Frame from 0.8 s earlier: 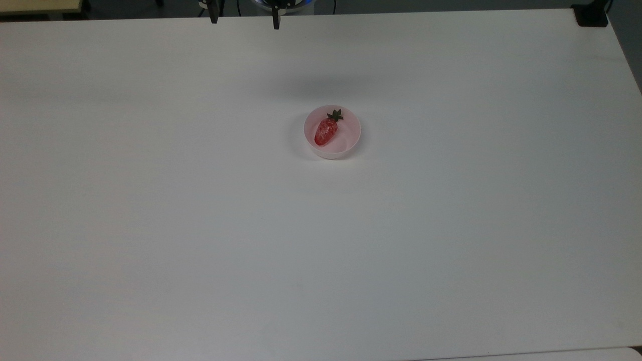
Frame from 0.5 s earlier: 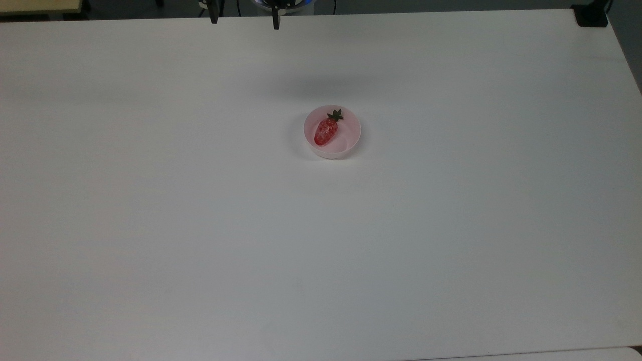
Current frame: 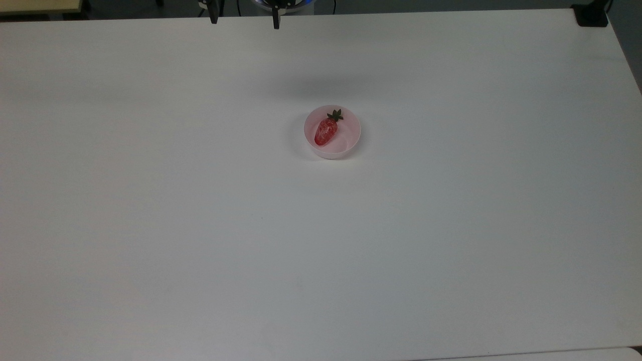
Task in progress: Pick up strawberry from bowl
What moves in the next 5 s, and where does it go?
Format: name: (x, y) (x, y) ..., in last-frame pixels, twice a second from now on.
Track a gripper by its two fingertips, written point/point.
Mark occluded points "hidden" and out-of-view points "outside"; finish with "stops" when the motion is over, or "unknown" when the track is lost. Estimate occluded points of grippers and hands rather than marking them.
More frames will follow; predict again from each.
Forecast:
gripper: (218, 13)/(274, 18) (226, 28)/(282, 25) (302, 88)/(351, 88) (316, 119)/(350, 122) (318, 134)/(350, 139) (323, 137)/(353, 141) (323, 135)/(355, 140) (319, 131)/(360, 137) (323, 130)/(358, 136) (333, 133)/(347, 136) (329, 128)/(344, 131)

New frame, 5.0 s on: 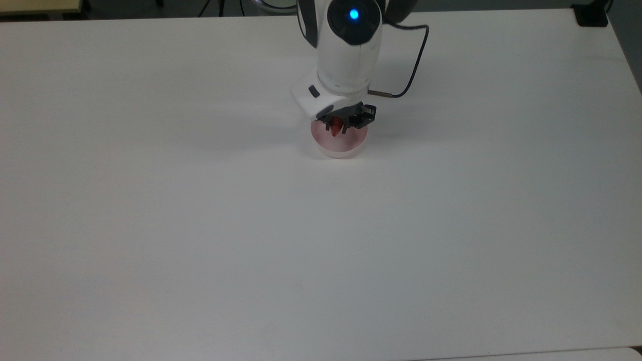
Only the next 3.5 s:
red toy strawberry: (337, 119) (290, 102) (247, 107) (233, 125) (238, 129) stops
gripper: (330, 128)/(344, 131) (296, 98)/(311, 101) (227, 105)/(242, 107) (221, 136)/(236, 138) (202, 127)/(244, 136) (196, 64)/(245, 79) (209, 17)/(262, 29) (211, 27)/(266, 35)

